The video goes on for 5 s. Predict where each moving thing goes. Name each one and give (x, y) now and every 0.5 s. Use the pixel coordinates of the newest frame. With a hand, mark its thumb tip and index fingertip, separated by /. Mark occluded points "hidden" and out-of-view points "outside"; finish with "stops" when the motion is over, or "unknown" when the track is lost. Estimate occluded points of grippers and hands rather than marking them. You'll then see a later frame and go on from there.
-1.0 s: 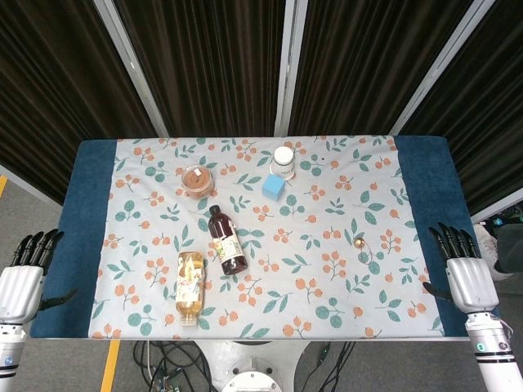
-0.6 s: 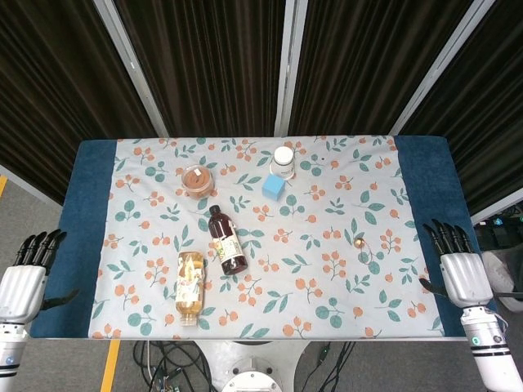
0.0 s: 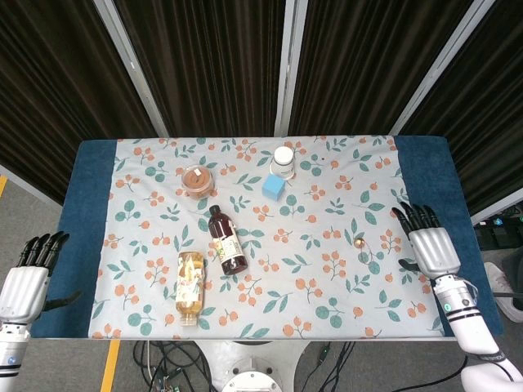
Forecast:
small gold bell: (359, 243) (359, 243) (359, 243) (359, 243) (359, 243) (359, 243) (359, 243) (360, 239) (367, 233) (366, 234) (362, 239)
right hand: (399, 261)/(392, 207) (378, 249)/(368, 212) (365, 245)/(355, 219) (362, 243)/(356, 229) (361, 242)/(358, 235) (361, 242)/(359, 238) (361, 241)/(360, 238) (363, 238)/(361, 236) (368, 233)/(365, 231) (369, 234)/(366, 231) (365, 239)/(363, 236)

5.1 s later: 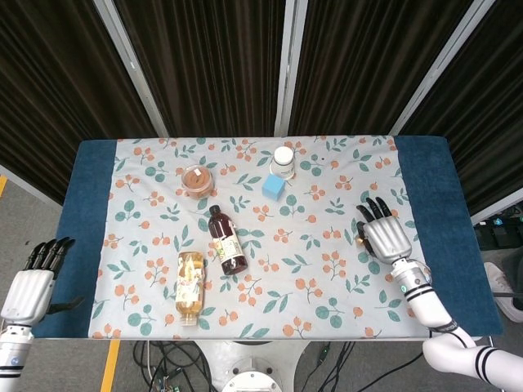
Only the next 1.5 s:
right hand: (364, 240)/(362, 238) (359, 240)/(357, 238) (364, 243)/(358, 226) (373, 247)/(361, 208)

